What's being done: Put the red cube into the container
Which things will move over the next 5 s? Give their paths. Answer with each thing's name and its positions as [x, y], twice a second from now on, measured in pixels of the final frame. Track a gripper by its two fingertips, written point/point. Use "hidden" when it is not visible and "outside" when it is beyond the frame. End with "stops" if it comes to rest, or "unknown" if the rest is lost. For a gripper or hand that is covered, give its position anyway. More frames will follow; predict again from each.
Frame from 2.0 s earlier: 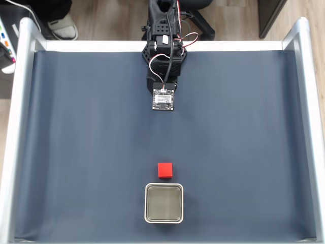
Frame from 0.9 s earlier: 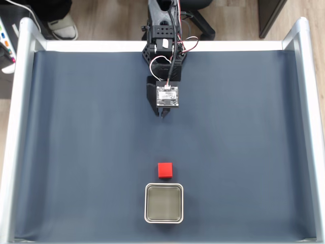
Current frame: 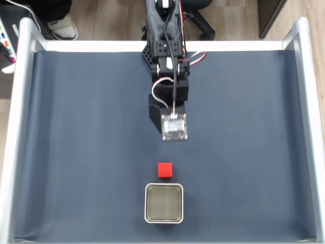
red cube: [165, 170] [165, 170] [165, 170] [165, 170] hidden hidden hidden hidden hidden [174, 189] [174, 193]
gripper: [165, 133]/[165, 133] [153, 148]/[163, 148] [150, 163]/[172, 166] [152, 169]/[173, 172] [156, 173]/[176, 175] [159, 179]/[176, 181] [159, 178]/[168, 180] [159, 176]/[169, 177] [167, 165]/[178, 166] [169, 184]/[180, 185] [168, 200]/[179, 201]

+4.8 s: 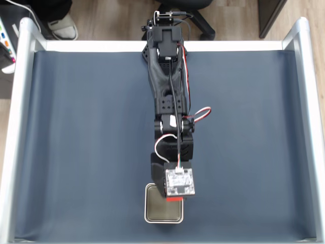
red cube: [174, 193] hidden hidden hidden hidden hidden [169, 200] stops
gripper: [169, 196]/[180, 197] [164, 202]/[175, 203] [161, 207]/[172, 208] [159, 207]/[170, 208] [156, 207]/[170, 209] [156, 208]/[171, 211] [157, 200]/[157, 200] [172, 157]/[172, 157] [172, 118]/[172, 118] [167, 116]/[167, 116] [165, 114]/[165, 114]

